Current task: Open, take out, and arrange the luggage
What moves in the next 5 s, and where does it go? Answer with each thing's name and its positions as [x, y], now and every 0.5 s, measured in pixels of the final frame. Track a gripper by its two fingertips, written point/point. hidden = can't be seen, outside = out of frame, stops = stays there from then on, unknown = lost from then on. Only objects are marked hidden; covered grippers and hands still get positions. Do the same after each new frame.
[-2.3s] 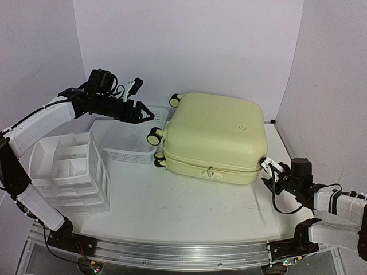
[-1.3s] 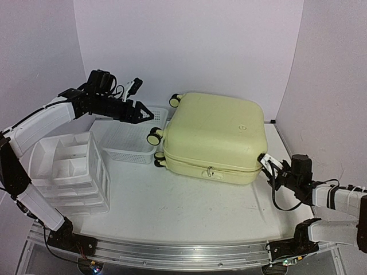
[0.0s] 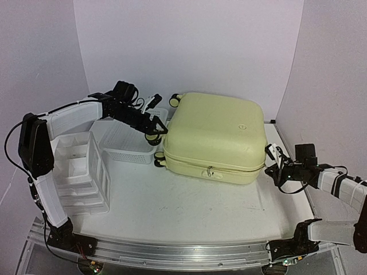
pale yellow suitcase: [213, 138] [214, 139] [217, 140] [217, 140] [217, 140] [217, 140] [218, 142] [219, 146] [220, 150] [221, 154] [223, 154]
robot's left gripper: [156, 128]/[167, 132] [165, 131]/[171, 138] [164, 141]/[167, 146] [163, 140]/[166, 145] [163, 140]/[166, 146] [163, 140]/[165, 147] [164, 140]/[165, 147] [157, 129]/[166, 134] [165, 111]/[178, 110] [171, 120]/[183, 122] [184, 113]/[197, 123]
robot's right gripper: [267, 171]/[267, 171] [267, 172]/[267, 172] [270, 173]/[270, 173] [271, 172]/[271, 172] [271, 162]/[271, 162] [268, 143]/[268, 143] [264, 130]/[264, 130] [265, 132]/[265, 132] [272, 150]/[272, 150] [279, 165]/[279, 165] [280, 167]/[280, 167]

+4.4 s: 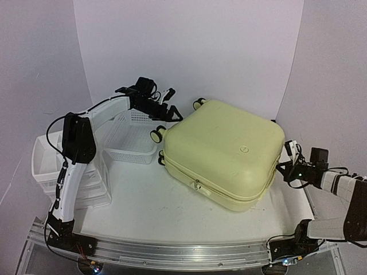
pale yellow suitcase: [221, 154] [222, 154] [224, 155] [226, 154] [228, 151] [229, 150] [222, 154] [215, 160] [212, 163] [215, 162] [217, 159]
robot's left gripper: [171, 120]/[183, 121] [177, 113]/[191, 121] [217, 136]/[225, 146] [206, 132]/[214, 140] [201, 130]/[209, 138] [195, 127]/[207, 140] [159, 125]/[174, 135] [187, 130]/[198, 146] [232, 161]/[238, 186] [231, 162]/[237, 185] [224, 160]/[230, 184]
robot's right gripper: [278, 166]/[278, 166] [280, 166]/[280, 166] [281, 167]/[281, 167] [286, 161]/[286, 161] [284, 147]/[284, 147] [282, 143]/[282, 143] [284, 154]/[284, 154] [271, 177]/[271, 177] [273, 178]/[273, 178] [277, 177]/[277, 177] [280, 159]/[280, 159]

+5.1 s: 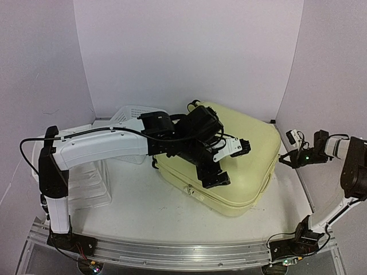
robot's left gripper: [222, 159]/[228, 184] [179, 155]/[194, 167] [142, 133]/[164, 130] [145, 143]/[162, 129] [150, 147]/[162, 135] [152, 144]/[160, 136] [152, 144]/[161, 135] [152, 142]/[161, 134] [152, 141]/[162, 134] [149, 137]/[166, 130] [140, 119]/[163, 121]
robot's right gripper: [280, 159]/[280, 159] [279, 159]/[279, 159] [279, 159]/[279, 159] [279, 159]/[279, 159] [279, 159]/[279, 159] [280, 160]/[280, 160] [278, 154]/[278, 154] [268, 145]/[268, 145] [262, 144]/[263, 141] [280, 134]/[296, 133] [290, 145]/[306, 158]

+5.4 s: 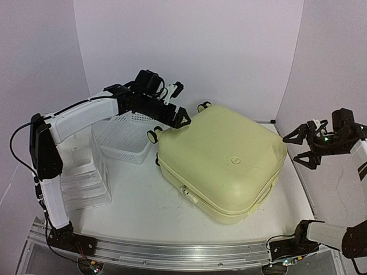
pale yellow suitcase: [221, 162] [221, 162] [221, 162] [221, 162] [224, 162] [237, 166] [241, 167] stops
robot's left gripper: [172, 116]/[190, 122] [195, 116]/[210, 117] [205, 122]/[222, 126] [139, 119]/[161, 112] [157, 134]/[168, 126] [176, 134]/[193, 129] [163, 133]/[174, 141] [195, 192]/[200, 206] [200, 192]/[206, 207] [206, 190]/[210, 200] [207, 191]/[210, 196]
robot's right gripper: [284, 140]/[294, 158] [283, 144]/[291, 165] [285, 139]/[294, 160] [287, 132]/[297, 152] [290, 134]/[299, 153] [288, 134]/[298, 154] [287, 133]/[297, 153] [285, 135]/[295, 155] stops

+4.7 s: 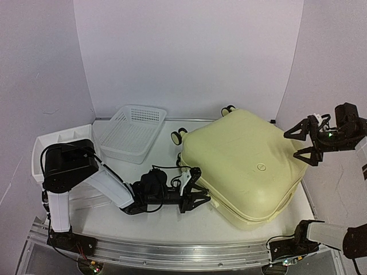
pale yellow suitcase: [242, 167] [242, 167] [242, 167] [241, 167] [240, 166] [240, 166] [240, 166] [237, 166] [234, 166] stops
robot's left gripper: [207, 192]/[210, 198] [207, 191]/[208, 193] [199, 187]/[200, 187] [178, 165]/[178, 165] [177, 160]/[177, 160] [176, 161]/[176, 161] [189, 177]/[189, 177] [185, 179]/[185, 179] [173, 158]/[173, 158] [174, 154]/[174, 154] [173, 155]/[173, 155]
robot's right gripper: [285, 135]/[294, 155] [285, 135]/[294, 155] [283, 136]/[293, 155] [279, 132]/[291, 148] [225, 140]/[247, 142] [188, 128]/[211, 123] [182, 132]/[201, 123] [178, 137]/[198, 125] [176, 135]/[199, 127] [249, 156]/[275, 153] [279, 188]/[297, 195]

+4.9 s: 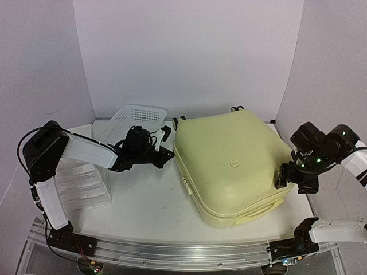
pale yellow suitcase: [234, 166] [226, 149] [222, 139] [218, 139] [216, 139] [212, 138] [214, 138] [224, 140] [234, 142] stops
robot's left gripper: [173, 154]/[173, 154] [177, 159]/[177, 159] [186, 166]/[187, 166] [176, 163]/[177, 163] [177, 161]/[177, 161] [165, 154]/[165, 154] [174, 155]/[174, 155] [209, 177]/[209, 178] stops
robot's right gripper: [276, 186]/[297, 191] [276, 165]/[293, 173] [277, 136]/[297, 141] [227, 143]/[243, 133] [216, 135]/[231, 125] [215, 139]/[229, 129] [216, 141]/[232, 130] [215, 141]/[227, 125] [189, 150]/[192, 131] [184, 158]/[185, 140] [185, 158]/[185, 146]

